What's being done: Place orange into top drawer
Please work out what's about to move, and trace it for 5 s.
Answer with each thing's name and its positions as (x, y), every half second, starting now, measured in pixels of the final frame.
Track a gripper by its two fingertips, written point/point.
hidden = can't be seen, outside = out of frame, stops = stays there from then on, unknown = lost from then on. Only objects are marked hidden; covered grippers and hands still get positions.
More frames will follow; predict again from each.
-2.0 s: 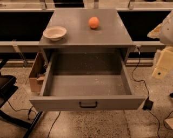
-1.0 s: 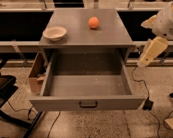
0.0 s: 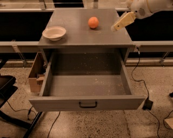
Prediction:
orange: (94, 23) (94, 23) (94, 23) (94, 23) (94, 23) (94, 23) (94, 23) (94, 23) (93, 23) (89, 23) (88, 22)
robot gripper with yellow fingers: (112, 29)/(126, 3) (104, 26)/(118, 4) (100, 27)/(115, 8) (92, 25)/(105, 11) (88, 26)/(100, 12) (86, 26)/(97, 13) (85, 27)/(96, 14) (83, 27)/(94, 15) (81, 28)/(92, 17) (83, 28)/(88, 20) (84, 27)/(87, 20)

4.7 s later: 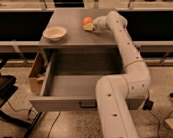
orange: (88, 23) (88, 22) (88, 20) (91, 15) (100, 10) (109, 12) (112, 16) (112, 20) (114, 24) (117, 29) (109, 49)
robot gripper with yellow fingers: (84, 27)/(87, 21) (84, 26)/(87, 20) (84, 25)/(88, 19) (87, 21)/(91, 14) (96, 17)/(99, 9) (105, 19)/(109, 11) (108, 23)/(111, 15) (108, 27)/(111, 18) (110, 32)/(113, 22) (112, 37)/(115, 27) (106, 57)/(107, 47)

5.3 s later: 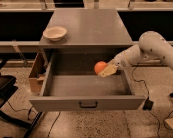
orange: (101, 68) (98, 70) (95, 73) (90, 77) (89, 78) (89, 78) (86, 81) (83, 82) (85, 81) (82, 80) (83, 80)
robot gripper with yellow fingers: (99, 75)/(99, 66) (97, 77)/(97, 67) (93, 80)/(93, 71) (88, 83)/(88, 75) (87, 84)/(87, 76) (87, 84)/(87, 76) (85, 85)/(88, 72) (86, 84)/(90, 71) (90, 80)/(95, 67) (100, 73)/(103, 59) (115, 67)/(112, 50)

